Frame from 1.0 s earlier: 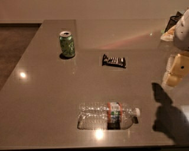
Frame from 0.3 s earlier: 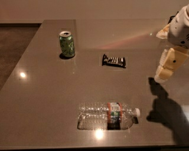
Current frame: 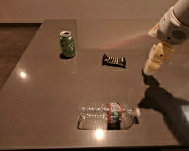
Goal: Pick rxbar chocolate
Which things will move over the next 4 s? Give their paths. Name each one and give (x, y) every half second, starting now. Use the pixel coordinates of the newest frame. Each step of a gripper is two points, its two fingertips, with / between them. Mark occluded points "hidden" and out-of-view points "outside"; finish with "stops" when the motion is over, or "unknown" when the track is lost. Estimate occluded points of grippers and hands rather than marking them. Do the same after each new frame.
black chocolate RXBAR: (114, 61) (114, 61) (114, 61) (114, 61) (114, 61) (114, 61) (114, 58) (115, 56) (114, 51)
robot gripper: (147, 73)/(148, 64) (133, 68)/(135, 59) (123, 70)/(125, 60) (115, 72)/(118, 61) (112, 72)/(116, 60) (111, 70)/(114, 59) (112, 64)/(113, 56) (113, 58)/(113, 54) (113, 51)/(112, 48)

